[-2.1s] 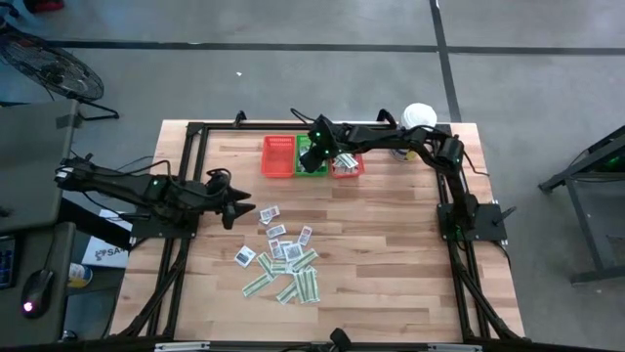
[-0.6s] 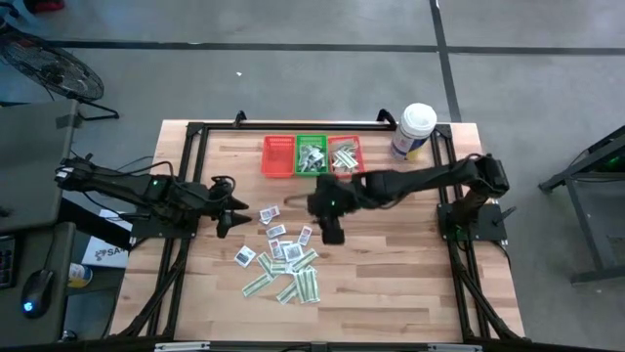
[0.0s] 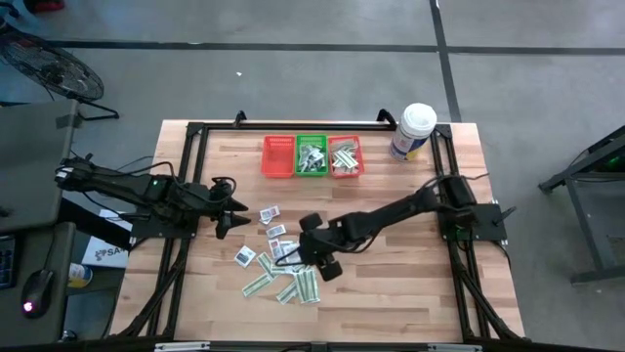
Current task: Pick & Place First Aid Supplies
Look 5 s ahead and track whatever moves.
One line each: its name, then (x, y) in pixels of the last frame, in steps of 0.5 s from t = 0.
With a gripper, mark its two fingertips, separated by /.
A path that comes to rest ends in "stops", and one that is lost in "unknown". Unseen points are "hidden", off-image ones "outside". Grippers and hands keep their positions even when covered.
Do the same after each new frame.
green-printed wrapped bandage: (305, 260) (305, 260) (305, 260) (305, 260) (305, 261) hidden hidden hidden hidden (345, 157) (345, 157)
robot's right gripper: (309, 257)/(305, 247) (310, 263)/(305, 253) (312, 262)/(308, 252) (316, 260)/(314, 254) (314, 257)/(314, 256) (323, 224)/(323, 224) (339, 172)/(339, 172) (346, 149)/(346, 149) (344, 153)/(344, 153) (344, 158)/(344, 158) (346, 160)/(347, 160)

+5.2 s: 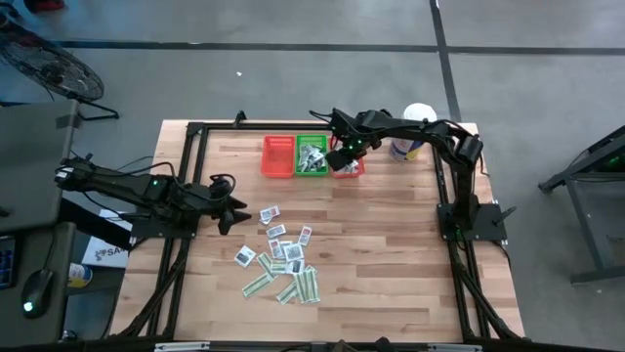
green-printed wrapped bandage: (289, 291) (289, 291) (289, 291) (289, 291) (289, 291) (289, 291) (289, 292) (289, 292) (297, 286) (300, 278) (300, 268)
green-printed wrapped bandage: (301, 286) (301, 286) (301, 286) (301, 286) (301, 286) (301, 287) (301, 287) (302, 286) (307, 279) (309, 271) (311, 261)
green-printed wrapped bandage: (309, 286) (309, 286) (309, 286) (309, 286) (309, 286) (309, 286) (308, 287) (308, 286) (312, 278) (314, 269) (314, 260)
green-printed wrapped bandage: (313, 285) (313, 285) (313, 285) (313, 285) (313, 285) (313, 285) (312, 286) (311, 285) (315, 277) (317, 269) (319, 261)
green-printed wrapped bandage: (307, 284) (307, 284) (307, 284) (307, 284) (307, 284) (307, 284) (307, 286) (307, 284) (311, 277) (313, 269) (313, 260)
green-printed wrapped bandage: (311, 283) (311, 283) (311, 283) (311, 283) (311, 283) (311, 283) (310, 285) (310, 284) (313, 277) (314, 269) (314, 260)
robot's right gripper: (345, 161)/(349, 160) (343, 159)/(351, 154) (338, 162)/(346, 156) (323, 215)/(327, 205) (312, 269)/(311, 256) (311, 278)/(310, 266) (311, 280)/(309, 268) (313, 275)/(313, 270) (314, 272)/(314, 272) (317, 262)/(317, 261) (319, 255)/(319, 254)

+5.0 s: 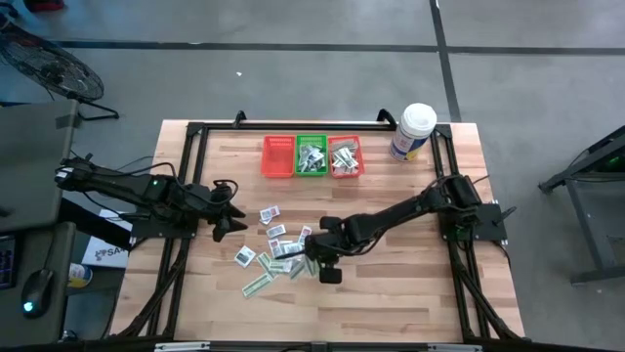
robot's right gripper: (319, 255)/(319, 254) (318, 251)/(318, 251) (326, 232)/(326, 232) (324, 231)/(324, 231) (313, 255)/(313, 255) (308, 254)/(308, 254) (308, 253)/(308, 253) (323, 256)/(323, 256) (322, 260)/(323, 256) (323, 263)/(323, 260) (325, 265)/(326, 257)

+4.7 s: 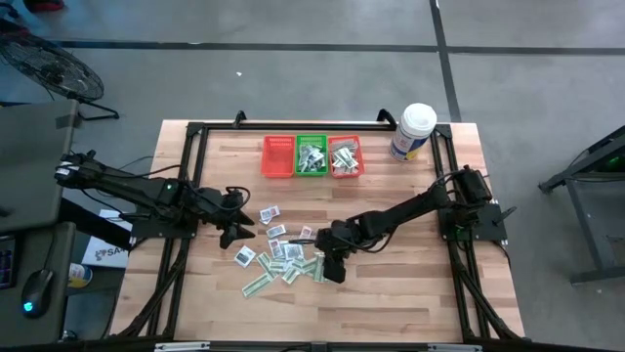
green-printed wrapped bandage: (312, 262) (312, 263) (316, 248) (320, 234) (332, 186) (342, 157) (344, 158) stops
robot's right gripper: (323, 265)/(325, 256) (324, 262)/(325, 257) (324, 259)/(324, 259) (326, 237)/(326, 237) (337, 193)/(337, 193) (355, 150)/(355, 150) (359, 153)/(359, 153) (355, 154)/(355, 154) (352, 156)/(356, 153) (334, 188)/(336, 181) (329, 240)/(327, 232)

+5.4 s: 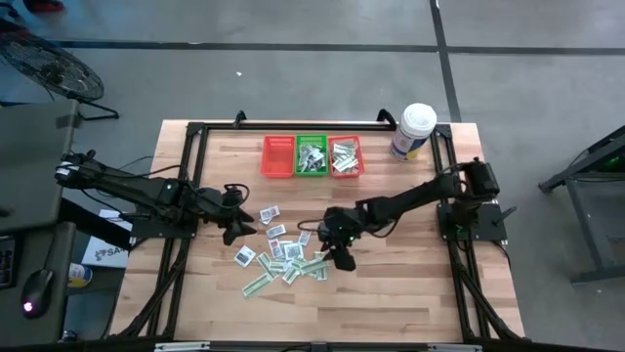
green-printed wrapped bandage: (314, 265) (314, 265) (314, 265) (314, 265) (314, 261) (319, 247) (337, 203) (346, 163) (346, 153) stops
robot's right gripper: (322, 260)/(321, 252) (322, 263)/(321, 254) (323, 266)/(323, 258) (322, 263)/(323, 259) (321, 259)/(321, 259) (323, 246)/(323, 246) (337, 205)/(337, 205) (355, 166)/(355, 166) (355, 160)/(355, 160) (353, 164)/(353, 164) (350, 168)/(355, 164)

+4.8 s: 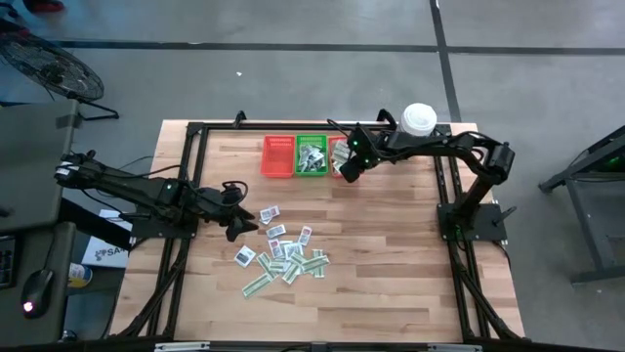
green-printed wrapped bandage: (314, 263) (314, 263) (314, 263) (314, 263) (314, 263) (314, 263) (314, 263) (315, 262) (317, 259) (318, 242) (321, 207)
robot's right gripper: (352, 165)/(354, 163) (349, 164)/(355, 159) (340, 178)/(344, 172) (327, 219)/(327, 210) (322, 255)/(321, 246) (321, 264)/(321, 254) (320, 263)/(320, 253) (319, 265)/(319, 256) (319, 260)/(319, 259) (319, 244)/(319, 244) (334, 201)/(334, 201)

